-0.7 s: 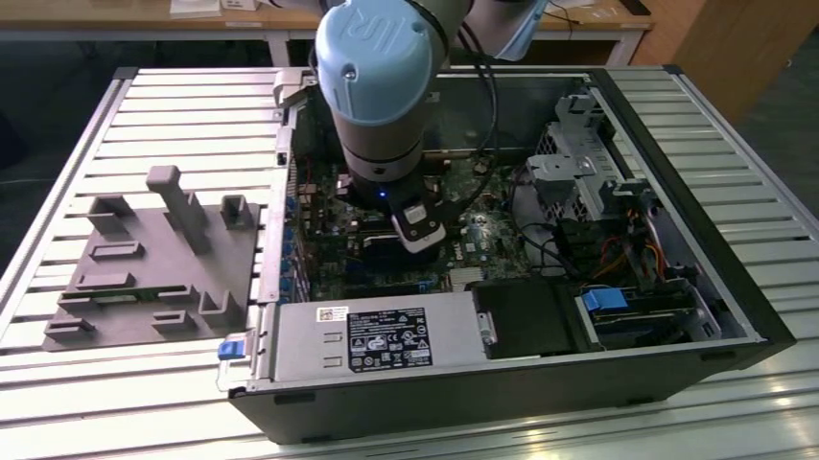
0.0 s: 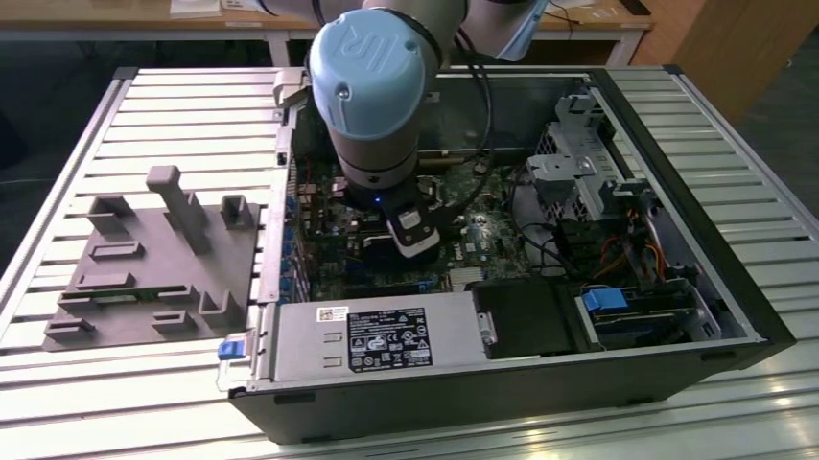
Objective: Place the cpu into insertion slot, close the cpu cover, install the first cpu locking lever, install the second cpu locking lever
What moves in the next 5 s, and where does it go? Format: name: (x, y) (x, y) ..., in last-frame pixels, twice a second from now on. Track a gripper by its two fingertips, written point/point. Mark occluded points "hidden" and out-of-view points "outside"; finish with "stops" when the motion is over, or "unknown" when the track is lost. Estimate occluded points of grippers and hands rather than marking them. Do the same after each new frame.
gripper: (388, 219)/(388, 219) (386, 218)/(386, 218) (385, 218)/(385, 218) (384, 219)/(383, 219) (382, 219)/(382, 219) (382, 219)/(382, 219) (382, 216)/(382, 216) (383, 213)/(383, 213) (386, 211)/(386, 211) (394, 210)/(394, 210) (403, 209)/(403, 209)

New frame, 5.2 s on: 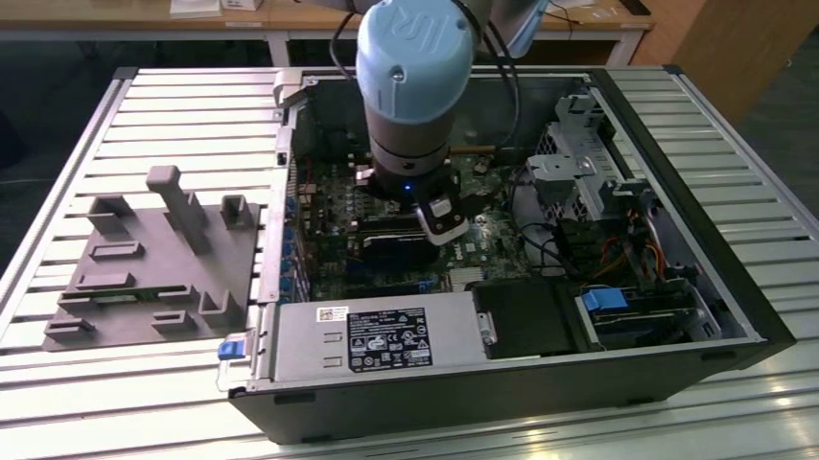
gripper: (407, 209)/(407, 209) (414, 210)/(414, 210) (417, 212)/(417, 212) (418, 209)/(418, 209) (417, 206)/(417, 206) (416, 202)/(416, 202) (416, 199)/(416, 199) stops

